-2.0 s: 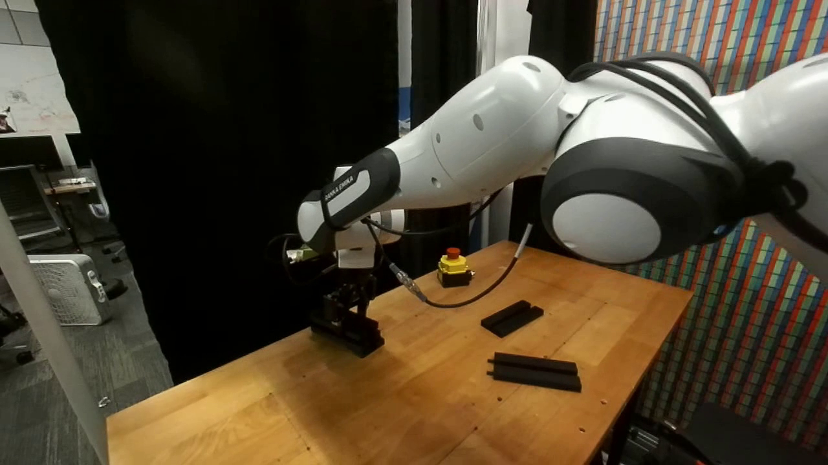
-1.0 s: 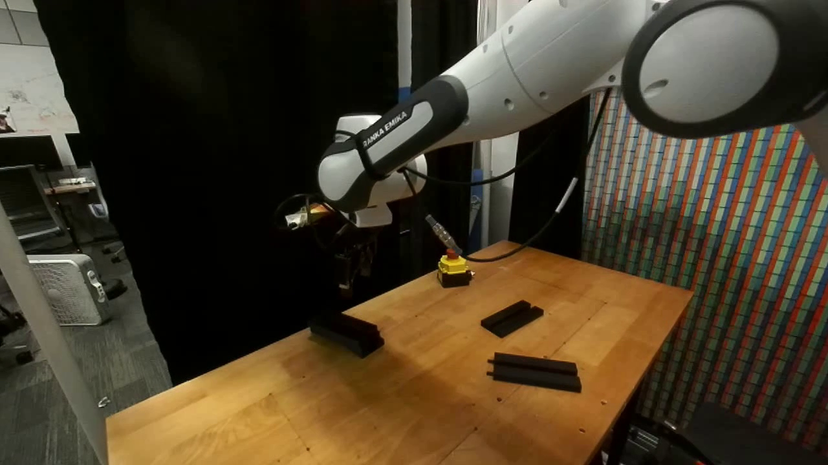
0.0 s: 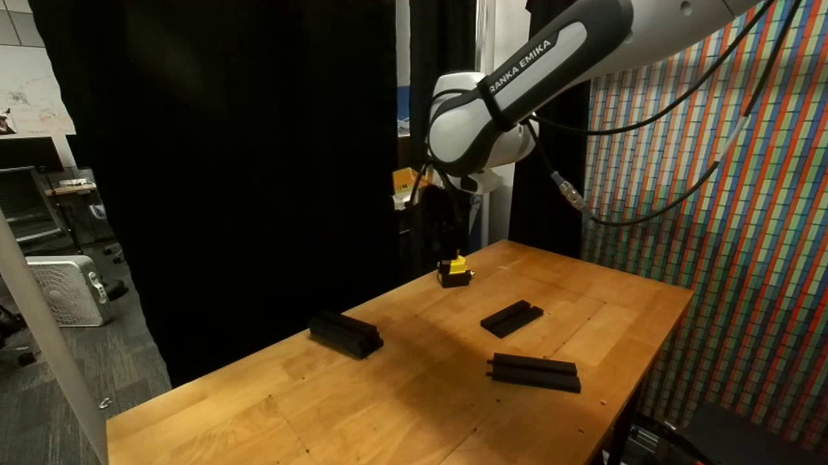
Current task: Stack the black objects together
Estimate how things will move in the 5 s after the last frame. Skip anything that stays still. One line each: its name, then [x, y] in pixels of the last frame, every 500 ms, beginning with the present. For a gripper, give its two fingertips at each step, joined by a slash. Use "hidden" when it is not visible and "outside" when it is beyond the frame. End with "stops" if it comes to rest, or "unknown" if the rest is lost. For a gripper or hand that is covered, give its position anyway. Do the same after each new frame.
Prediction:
black grooved bar: [512, 318] [512, 318] [512, 318] [512, 318] [512, 318] [512, 318] [508, 318] [498, 318] [462, 302] [403, 285] [347, 290]
gripper: [443, 272]/[436, 250] [489, 286]/[471, 266] [512, 298]/[490, 278] [520, 318]/[495, 300] [526, 320]/[499, 302] [526, 321]/[498, 305] [526, 326]/[498, 312] [516, 324]/[495, 314] [477, 313]/[459, 302] [404, 287]/[394, 277] [342, 296]/[343, 284]

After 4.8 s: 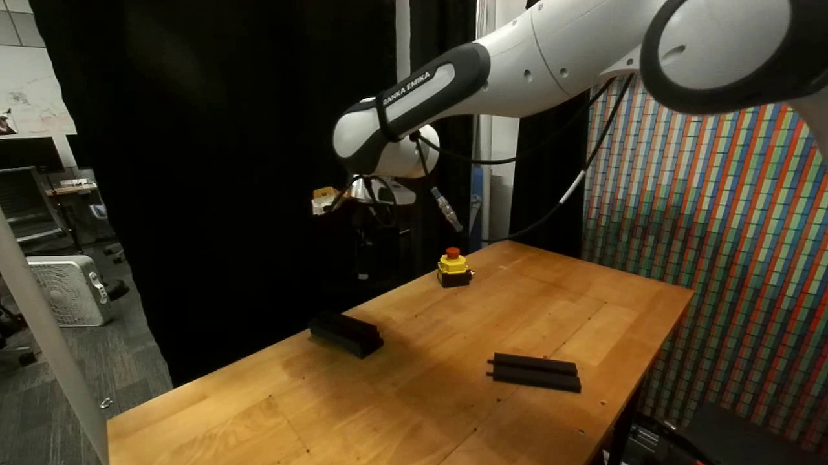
black grooved bar: [366, 282] [325, 301] [317, 309] [328, 309] [329, 313] [336, 310] [346, 308] [346, 305] [337, 311] [340, 316] [344, 316]
gripper: [363, 289]/[359, 277] [320, 307]/[329, 295] [313, 314]/[329, 300] [318, 318]/[336, 303] [318, 322]/[338, 307] [324, 319]/[344, 303] [336, 318]/[355, 303] [335, 313]/[354, 299] [323, 321]/[342, 306] [327, 325]/[346, 311] [334, 324]/[352, 310]

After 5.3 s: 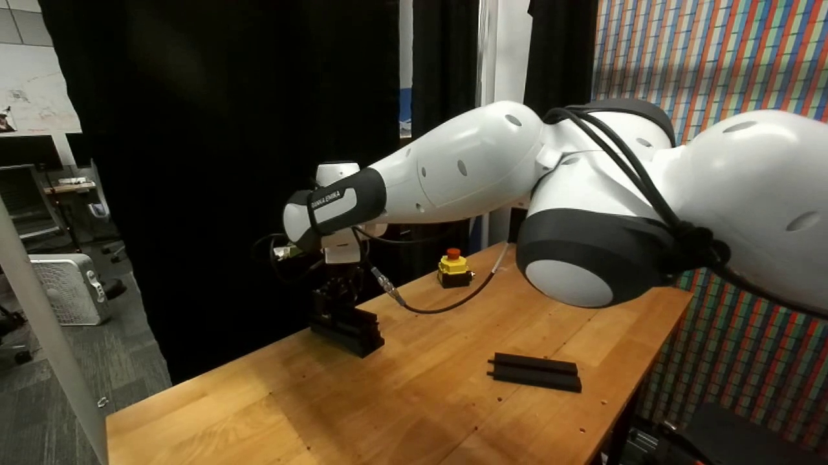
gripper: [334, 324]/[351, 310] [328, 317]/[352, 299] [332, 279]/[355, 262] [377, 266]/[384, 246] [422, 280]/[410, 257] [465, 323]/[447, 293] [492, 379]/[481, 340] [508, 391]/[503, 353] [518, 387]/[515, 352] [522, 391]/[519, 356] [528, 386]/[524, 353]

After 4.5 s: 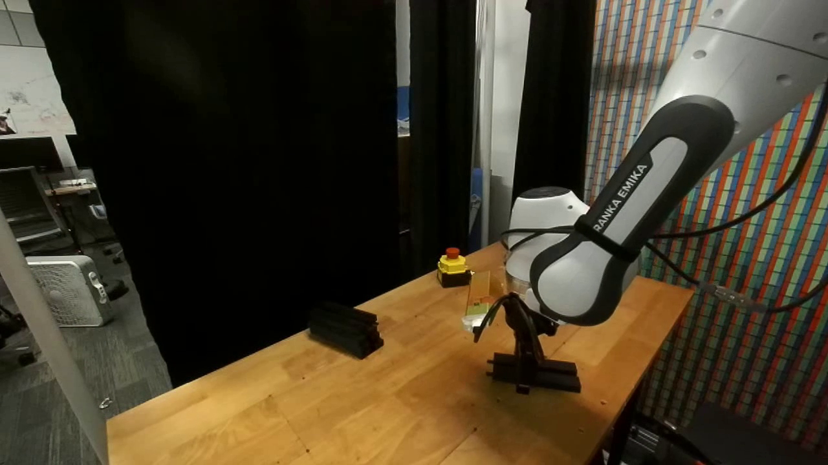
black grooved bar with pegs: [534, 372] [534, 371] [534, 370] [525, 366] [498, 355] [462, 340] [419, 315] [385, 300] [362, 298] [346, 300] [331, 301]
gripper: [522, 391]/[519, 356] [527, 387]/[524, 354] [535, 384]/[530, 353] [534, 381]/[531, 359] [511, 372]/[509, 350] [463, 356]/[462, 333] [420, 327]/[422, 306] [383, 310]/[390, 291] [351, 302]/[362, 285] [336, 302]/[349, 287] [325, 308]/[341, 293]

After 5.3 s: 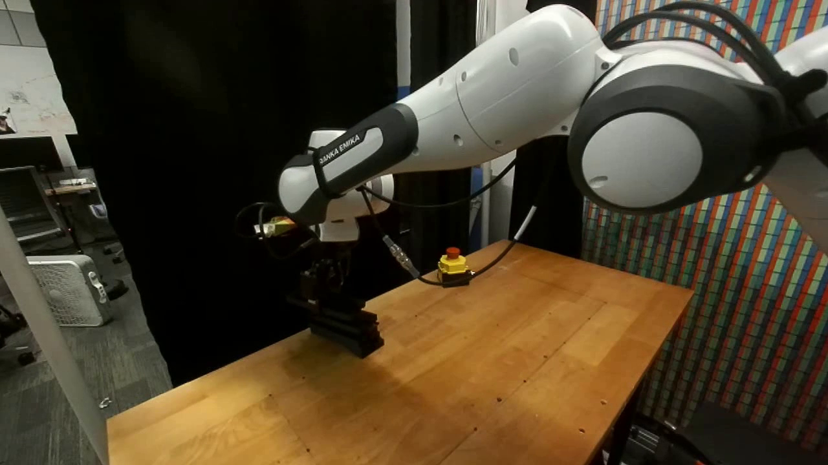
black grooved bar with pegs: [325, 304] [338, 308] [351, 301] [342, 299] [332, 309] [324, 316] [324, 315] [326, 314] [332, 315] stops
gripper: [319, 311]/[336, 296] [331, 315]/[348, 300] [345, 309]/[361, 295] [338, 304]/[352, 290] [330, 312]/[344, 299] [316, 325]/[331, 312] [319, 321]/[335, 309] [319, 321]/[338, 309] [325, 320]/[343, 308] stops

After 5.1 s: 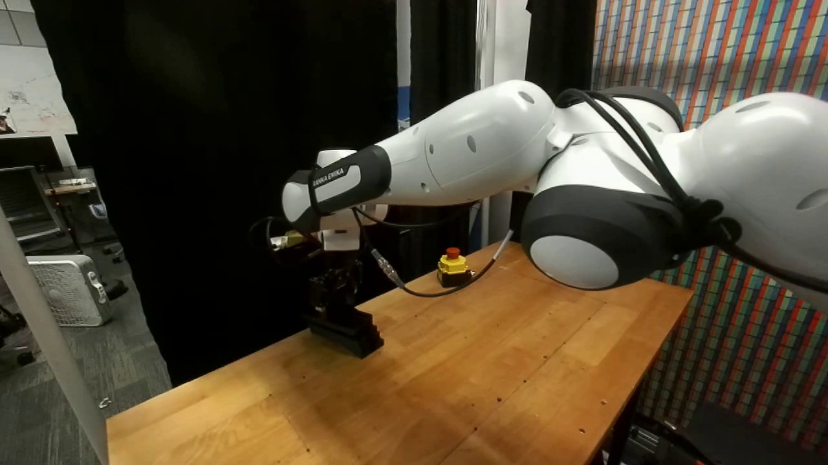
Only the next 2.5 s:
gripper: [328, 319]/[351, 303] [332, 300]/[353, 282] [338, 256]/[346, 234] [371, 232]/[357, 210] [437, 192]/[388, 174] [583, 111]/[482, 102]

